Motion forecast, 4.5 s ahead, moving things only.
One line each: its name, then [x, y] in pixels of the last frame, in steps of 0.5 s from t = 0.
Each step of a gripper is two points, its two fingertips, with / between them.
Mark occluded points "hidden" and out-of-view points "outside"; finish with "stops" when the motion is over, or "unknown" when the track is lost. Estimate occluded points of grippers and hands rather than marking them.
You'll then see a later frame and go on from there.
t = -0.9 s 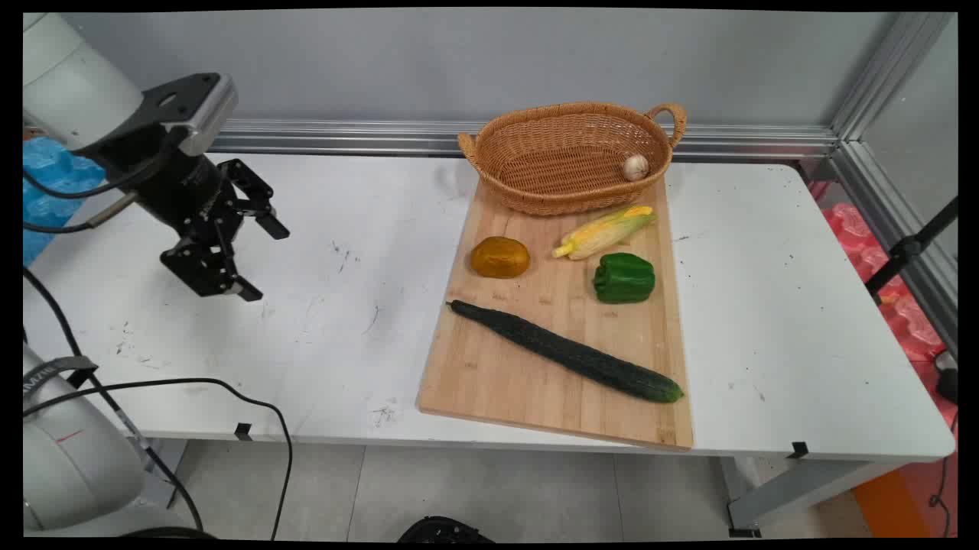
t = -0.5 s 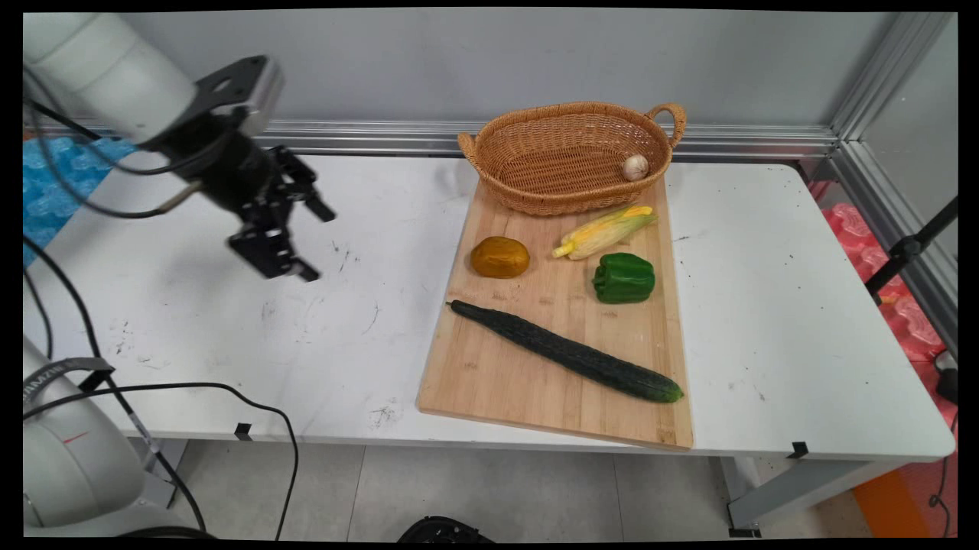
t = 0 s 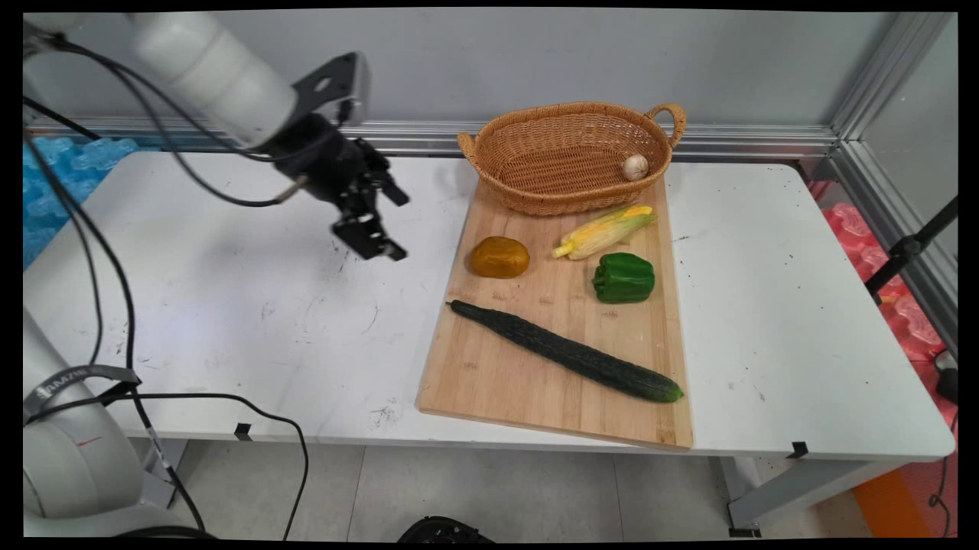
yellow-brown potato: [499, 257] [499, 257] [500, 257] [502, 257] [507, 235] [514, 168] [521, 118] [522, 112] [517, 139] [512, 157]
black robot gripper: [402, 255]/[405, 202] [460, 255]/[457, 205] [490, 264]/[485, 221] [503, 268]/[498, 236] [511, 247]/[505, 220] [523, 180]/[515, 155] [533, 128]/[524, 107] [533, 120]/[525, 100] [525, 147]/[521, 128] [523, 167]/[519, 146]

